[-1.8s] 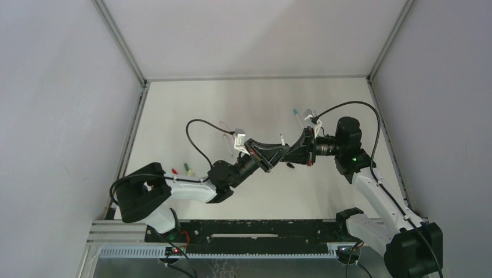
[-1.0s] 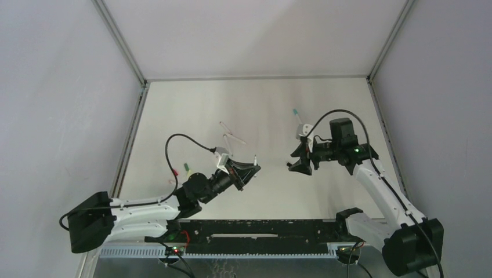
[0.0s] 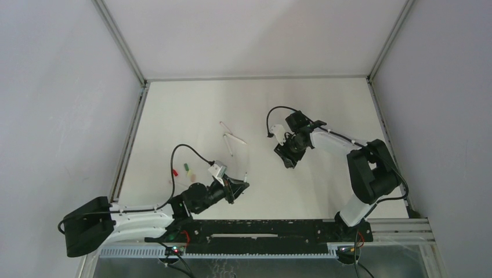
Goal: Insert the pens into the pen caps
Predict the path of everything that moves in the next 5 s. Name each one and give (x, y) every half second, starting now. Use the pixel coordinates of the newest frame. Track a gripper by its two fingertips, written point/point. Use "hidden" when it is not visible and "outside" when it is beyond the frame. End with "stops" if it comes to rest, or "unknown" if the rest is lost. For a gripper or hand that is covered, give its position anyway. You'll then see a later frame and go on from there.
white pen with black tip: (245, 181) (247, 183) (248, 184) (252, 183) (267, 168) (274, 153) (278, 152) (280, 152) (284, 152) stops
black pen cap: hidden hidden hidden (290, 160) (292, 133) (294, 120) (291, 119) (288, 128) (286, 130) stops
robot's left gripper: (247, 183)/(248, 183) (249, 184)/(250, 184) (250, 185)/(250, 185) (254, 186)/(254, 187) (273, 171)/(273, 172) (277, 150)/(278, 151) (283, 154)/(283, 154) (285, 153)/(286, 153) (290, 153)/(291, 154) stops
robot's right gripper: (286, 167)/(291, 158) (287, 168)/(291, 162) (288, 166)/(289, 164) (288, 165)/(288, 165) (289, 131)/(289, 131) (294, 114)/(294, 114) (291, 115)/(291, 115) (288, 124)/(288, 124) (285, 127)/(285, 127) stops

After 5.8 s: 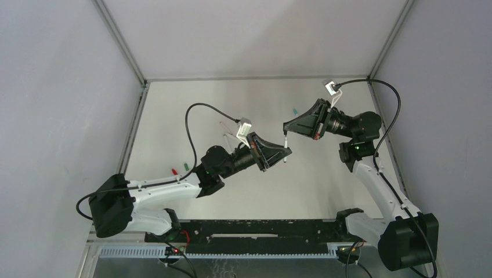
white pen with black tip: (285, 148) (285, 146) (282, 144) (276, 139) (269, 133) (262, 146) (256, 157) (254, 155) (255, 151) (263, 147) (265, 148)
black pen cap: (285, 131) (285, 131) (282, 130) (276, 126) (270, 120) (262, 132) (254, 144) (249, 142) (248, 139) (256, 136) (258, 137)
robot's left gripper: (289, 149)/(289, 150) (288, 148)/(288, 148) (286, 145)/(286, 145) (280, 136)/(280, 136) (271, 137)/(271, 138) (267, 145)/(267, 146) (260, 163)/(261, 164) (257, 152)/(257, 153) (258, 150)/(258, 150) (266, 147)/(267, 147) (269, 148)/(270, 149)
robot's right gripper: (285, 126)/(285, 126) (284, 127)/(284, 127) (282, 127)/(282, 127) (274, 122)/(274, 122) (268, 124)/(268, 124) (283, 139)/(284, 128) (283, 165)/(281, 147) (278, 165)/(279, 149) (274, 164)/(276, 150) (269, 164)/(271, 154) (268, 160)/(269, 156)

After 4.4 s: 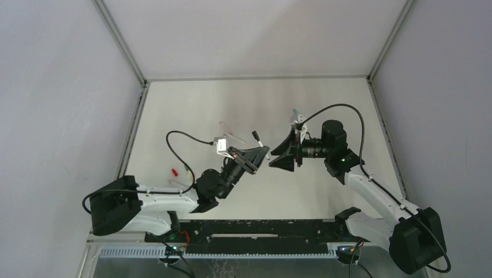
white pen with black tip: (263, 147) (265, 148) (268, 147) (279, 138) (296, 130) (313, 129) (316, 127) hidden (313, 130) hidden hidden
black pen cap: (255, 136) (258, 137) (261, 136) (273, 127) (291, 120) (309, 120) (312, 119) hidden hidden hidden hidden
robot's left gripper: (266, 147)/(266, 147) (269, 148)/(270, 149) (268, 148)/(272, 149) (254, 152)/(263, 156) (237, 163)/(249, 168) (228, 167)/(240, 170) (228, 169)/(241, 173) (228, 170)/(242, 174) (224, 165)/(240, 169) (209, 162)/(226, 163) (188, 162)/(202, 157)
robot's right gripper: (270, 165)/(271, 154) (269, 161)/(270, 155) (269, 158)/(269, 158) (280, 149)/(280, 149) (300, 136)/(300, 136) (318, 138)/(318, 138) (315, 135)/(316, 135) (312, 137)/(318, 136) (308, 119)/(314, 115) (291, 141)/(292, 133) (287, 146)/(288, 139)

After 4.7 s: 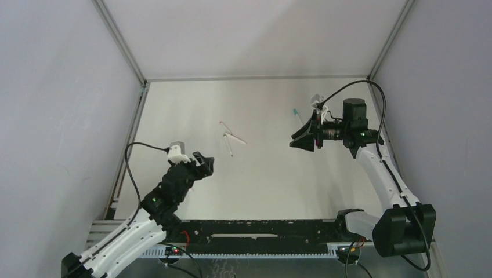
white pen with green tip: (228, 145) (228, 145) (228, 145) (228, 145) (228, 145) (228, 145) (228, 145) (228, 145) (227, 148) (225, 156) (224, 169)
robot's left gripper: (197, 161)/(213, 157) (183, 165)/(195, 160) (183, 166)/(191, 162) (181, 165)/(189, 161) (183, 165)/(188, 162) (197, 149)/(208, 145) (219, 138)/(227, 135) (222, 141)/(229, 140) (227, 145)/(230, 144) (225, 153)/(227, 153) (223, 170)/(227, 171)

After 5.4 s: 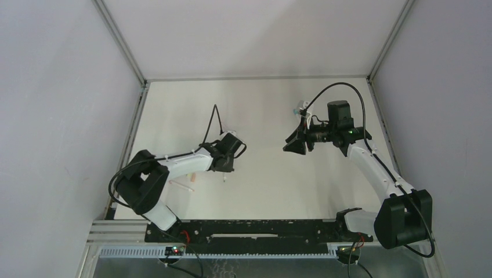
white pen with green tip: (225, 170) (226, 172) (254, 154) (265, 154) (275, 155) (276, 155) (276, 154) (276, 155) (276, 155) (275, 156) (273, 164)
robot's left gripper: (225, 168)/(228, 169) (229, 170)/(229, 170) (257, 152)/(257, 152) (274, 154)/(274, 154) (276, 154)/(276, 154) (276, 153)/(277, 154) (269, 162)/(277, 169) (276, 166)/(279, 169) (276, 166)/(279, 169) (277, 166)/(278, 167) (270, 166)/(270, 166)
robot's right gripper: (283, 149)/(286, 141) (283, 151)/(285, 143) (280, 152)/(282, 143) (277, 146)/(280, 139) (274, 144)/(276, 141) (274, 142)/(274, 142) (274, 142)/(274, 142) (274, 142)/(274, 142) (274, 143)/(274, 143) (273, 144)/(273, 144) (279, 150)/(280, 142)

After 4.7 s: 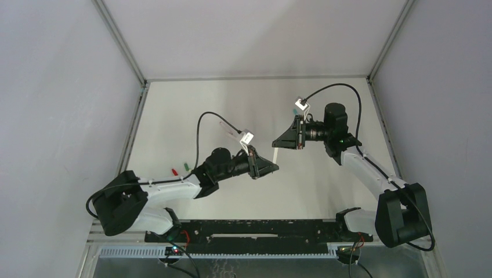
white pen with green tip: (275, 157) (272, 168) (269, 180) (271, 185) (270, 185) (272, 178) (277, 160) (281, 148) (284, 145) stops
robot's left gripper: (277, 166)/(277, 166) (264, 174)/(264, 174) (265, 190)/(265, 190) (270, 194)/(270, 194) (268, 194)/(268, 194) (261, 180)/(266, 184) (245, 159)/(250, 170) (216, 144)/(231, 150) (184, 154)/(194, 149) (179, 172)/(188, 165) (182, 168)/(188, 164)
robot's right gripper: (273, 145)/(273, 144) (282, 156)/(283, 143) (284, 185)/(278, 168) (279, 191)/(272, 180) (275, 188)/(271, 183) (275, 185)/(275, 184) (276, 167)/(276, 166) (280, 150)/(280, 150) (285, 150)/(285, 149) stops

